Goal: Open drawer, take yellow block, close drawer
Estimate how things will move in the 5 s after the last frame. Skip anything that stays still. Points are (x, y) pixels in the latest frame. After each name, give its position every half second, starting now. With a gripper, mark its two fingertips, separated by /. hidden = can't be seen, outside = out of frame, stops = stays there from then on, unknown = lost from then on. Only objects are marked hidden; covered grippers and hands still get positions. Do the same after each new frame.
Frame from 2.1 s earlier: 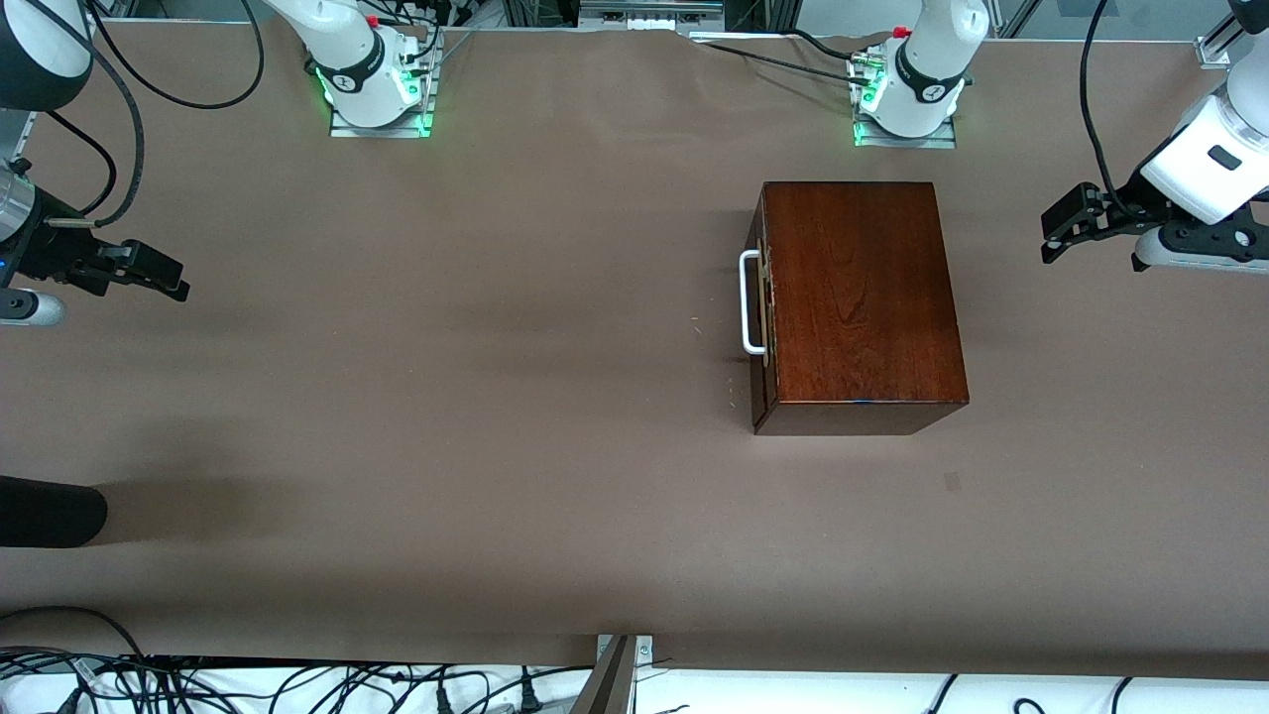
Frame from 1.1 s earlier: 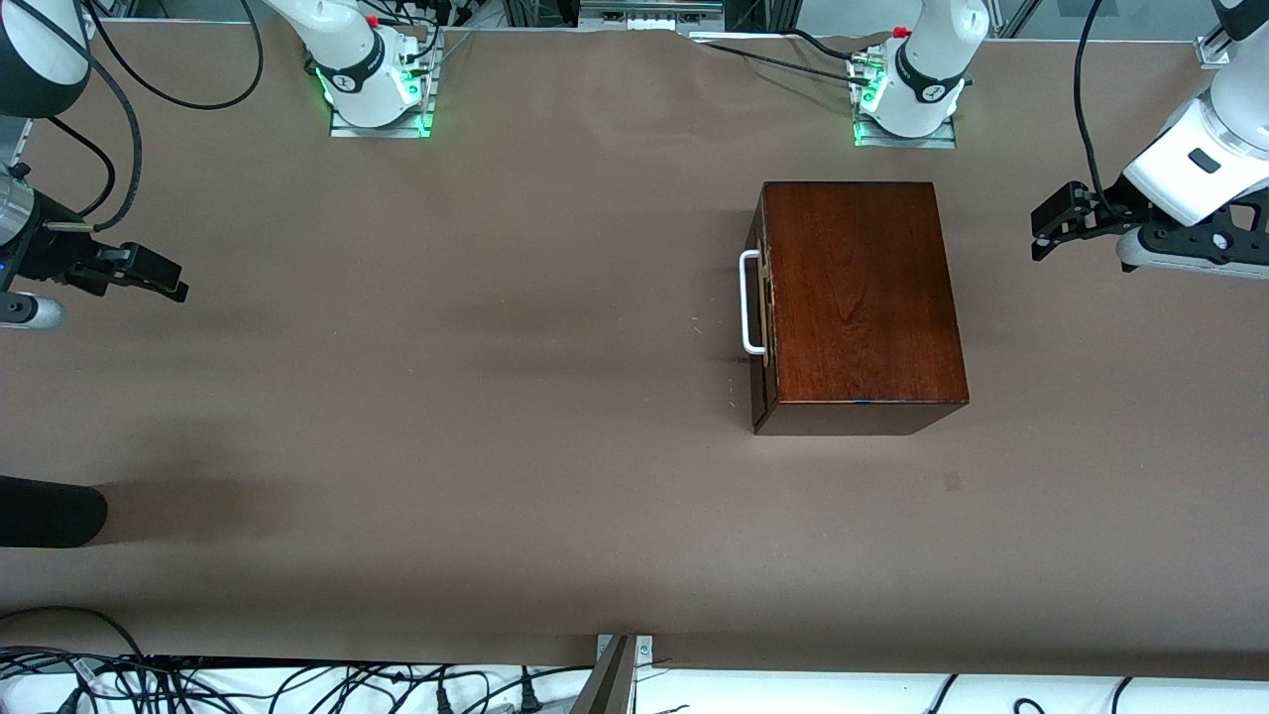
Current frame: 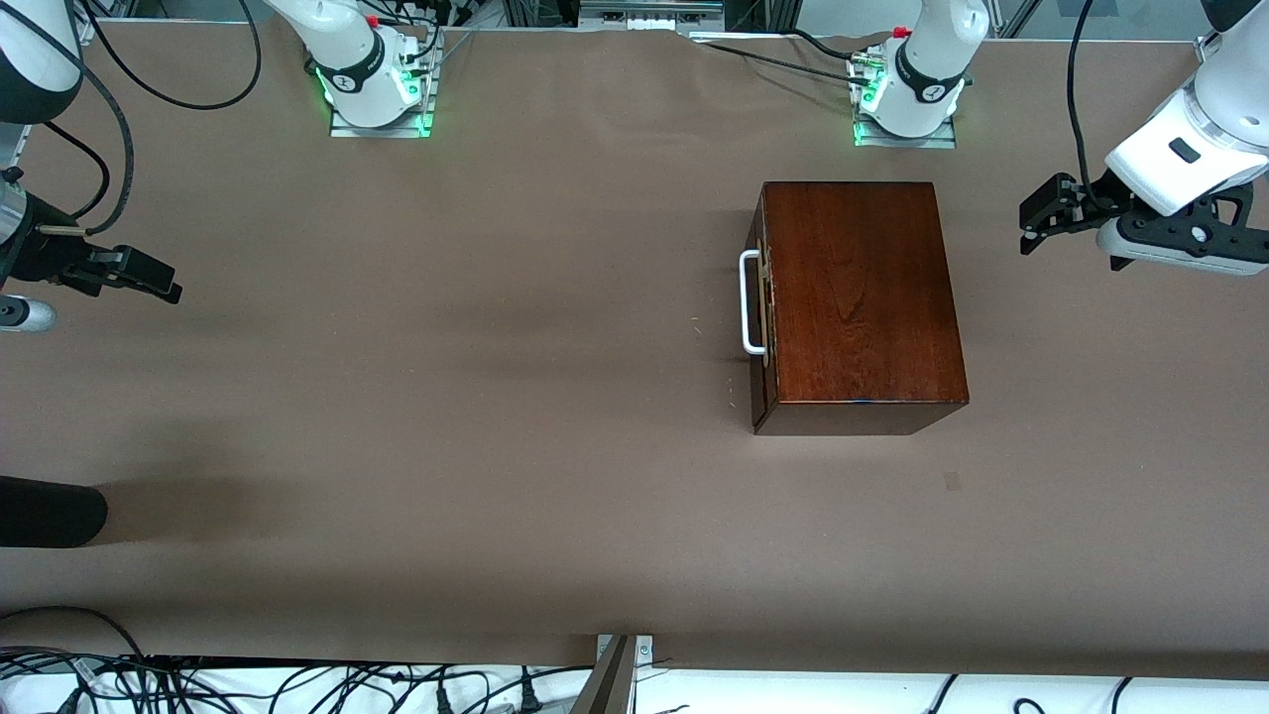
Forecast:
wooden drawer with white handle: (847, 305) (847, 305) (847, 305) (847, 305) (847, 305) (847, 305) (847, 305) (847, 305) (847, 305) (826, 305) (800, 305)
robot's left gripper: (1026, 247)/(1109, 261) (985, 241)/(1067, 258) (868, 240)/(944, 254) (728, 253)/(795, 269) (680, 254)/(741, 261) (681, 270)/(739, 269) (689, 287)/(746, 287) (694, 309)/(749, 310) (694, 312)/(749, 313) (685, 311)/(740, 312) (645, 297)/(700, 299)

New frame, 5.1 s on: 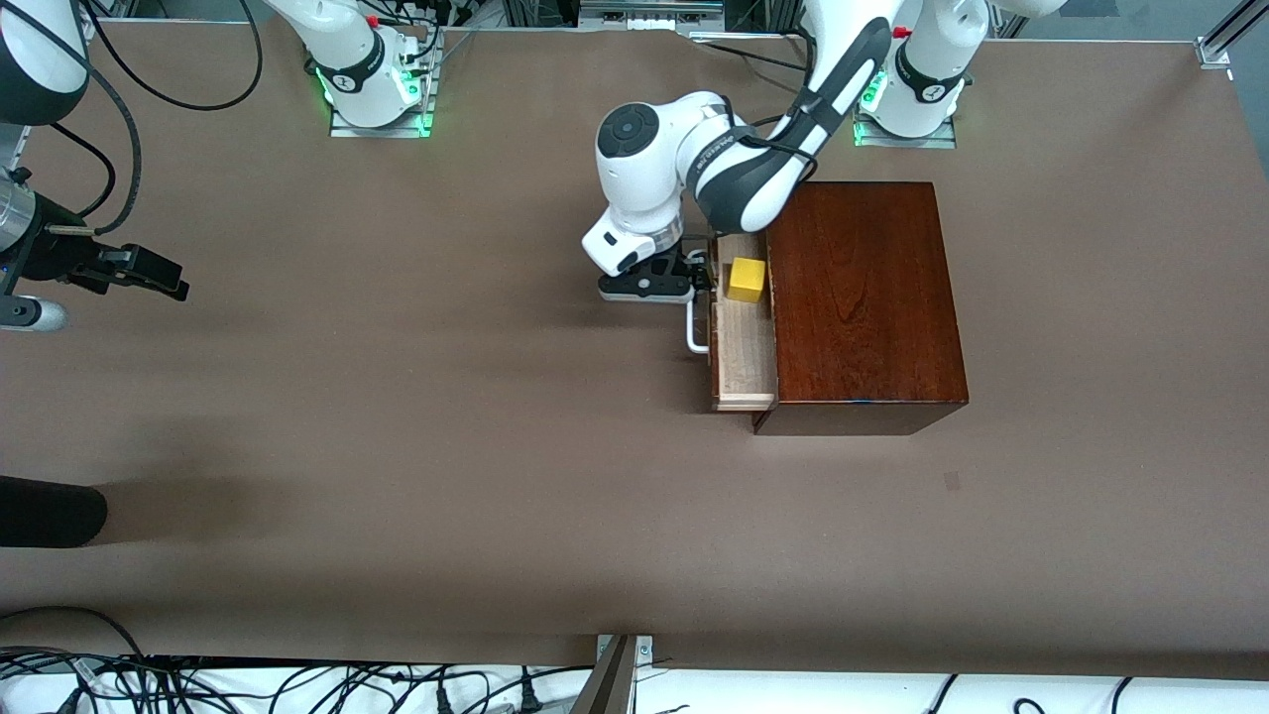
wooden drawer with white handle: (795, 305) (768, 305) (755, 305) stops
yellow block: (746, 280) (720, 280) (706, 280) stops
robot's left gripper: (638, 295)/(692, 297) (613, 294)/(668, 294) (597, 292)/(651, 293) (585, 280)/(641, 280) (618, 262)/(680, 255) (756, 264)/(828, 260) (920, 258)/(998, 265) (1021, 262)/(1101, 273) (1037, 262)/(1118, 272) (1042, 266)/(1124, 276) (1049, 278)/(1131, 286)
robot's right gripper: (109, 287)/(182, 293) (111, 288)/(183, 294) (112, 288)/(184, 294) (117, 287)/(190, 293) (161, 290)/(234, 289) (239, 284)/(311, 273) (340, 267)/(409, 243) (462, 259)/(525, 225) (559, 252)/(615, 213) (640, 239)/(686, 196) (671, 253)/(710, 210)

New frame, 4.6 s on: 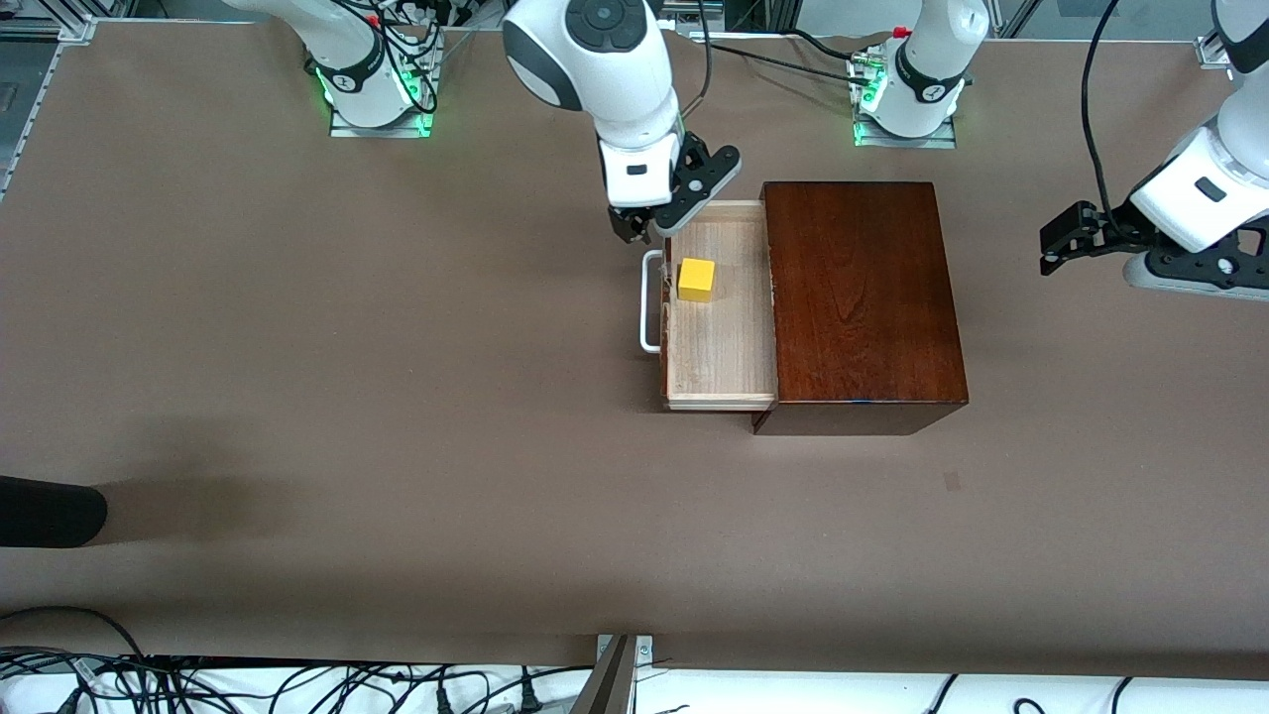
yellow block: (696, 280) (696, 280) (696, 280) (696, 280) (696, 280) (696, 280) (699, 279) (693, 277) (644, 287) (533, 310) (421, 340)
robot's right gripper: (647, 239)/(692, 196) (675, 255)/(711, 212) (688, 270)/(716, 225) (686, 278)/(710, 233) (688, 288)/(709, 243) (689, 296)/(708, 252) (694, 297)/(705, 271) (692, 286)/(705, 259) (636, 299)/(657, 270) (502, 345)/(534, 319) (403, 363)/(438, 346)

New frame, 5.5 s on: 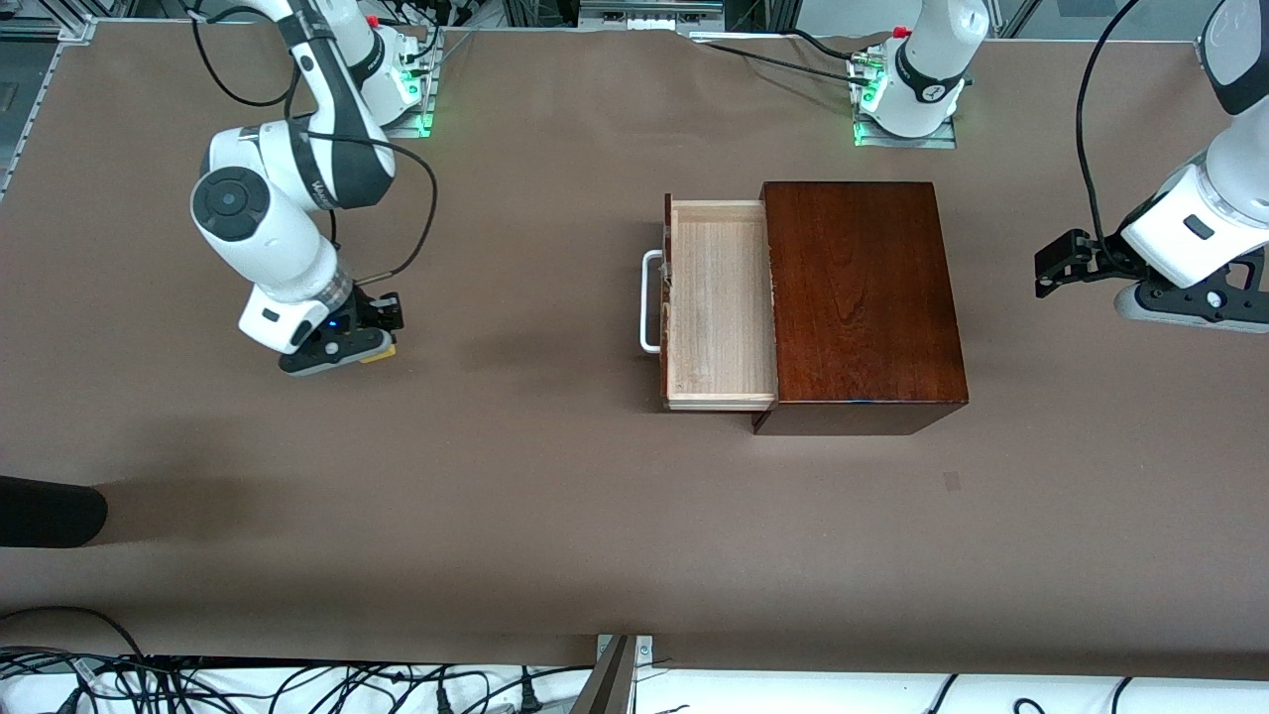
yellow block: (375, 343) (350, 343) (326, 343) stops
robot's left gripper: (1041, 289)/(1122, 299) (1052, 291)/(1135, 299) (1037, 287)/(1119, 298) (947, 293)/(1027, 315) (860, 282)/(937, 299) (691, 265)/(761, 267) (643, 260)/(709, 256) (602, 252)/(665, 239) (561, 255)/(610, 227) (576, 261)/(592, 252) (611, 283)/(611, 283)
robot's right gripper: (354, 349)/(389, 339) (309, 335)/(343, 331) (288, 336)/(319, 337) (290, 346)/(321, 348) (296, 345)/(325, 346) (298, 345)/(327, 346) (299, 348)/(327, 348) (289, 349)/(336, 349) (298, 360)/(347, 357) (289, 373)/(339, 364) (264, 380)/(318, 369)

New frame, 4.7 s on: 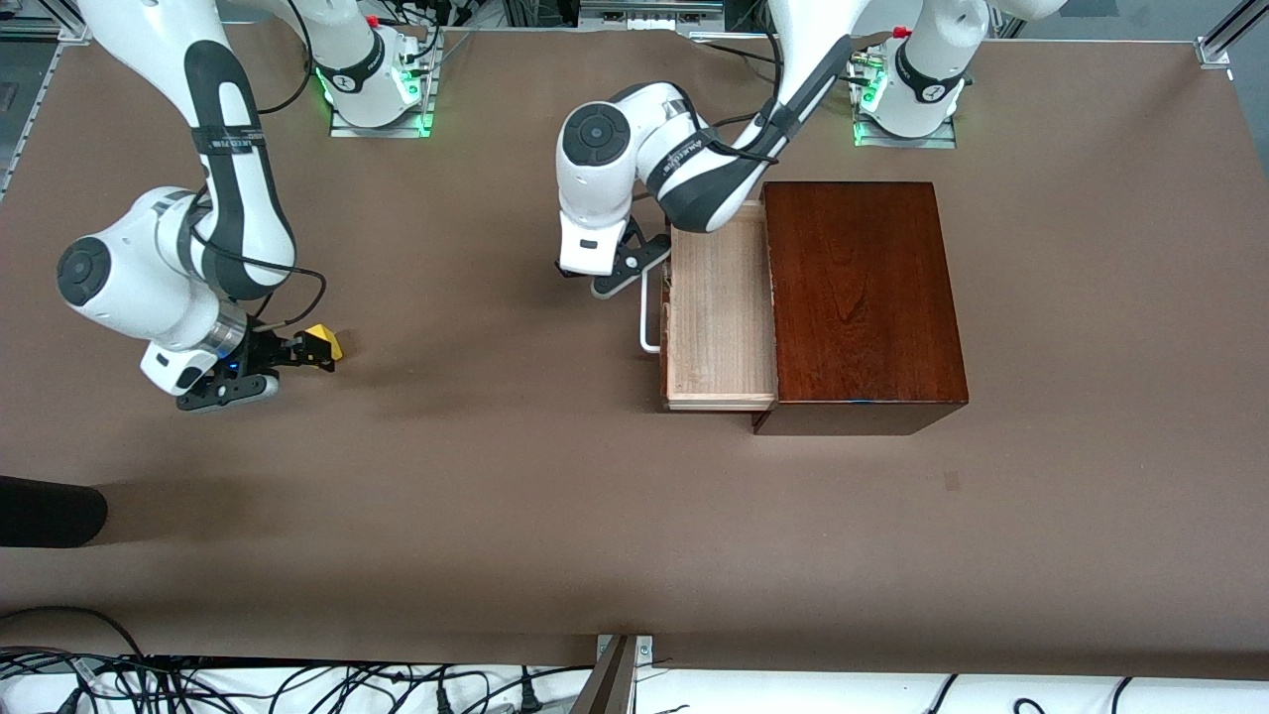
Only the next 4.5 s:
wooden drawer with white handle: (748, 305) (748, 305) (748, 305) (755, 306) (763, 307) (785, 307) (847, 305) stops
robot's left gripper: (591, 269)/(593, 267) (618, 293)/(618, 293) (629, 309)/(629, 308) (630, 311)/(630, 310) (639, 317)/(639, 317) (662, 314)/(663, 314) (735, 324)/(736, 324) (733, 323)/(734, 321) (705, 301)/(718, 293) (762, 306)/(818, 288)
robot's right gripper: (277, 378)/(329, 366) (259, 381)/(315, 370) (251, 381)/(310, 371) (222, 347)/(286, 341) (145, 295)/(216, 292) (119, 274)/(193, 271) (97, 257)/(174, 257) (96, 255)/(173, 255) (99, 257)/(175, 257) (107, 262)/(182, 263)

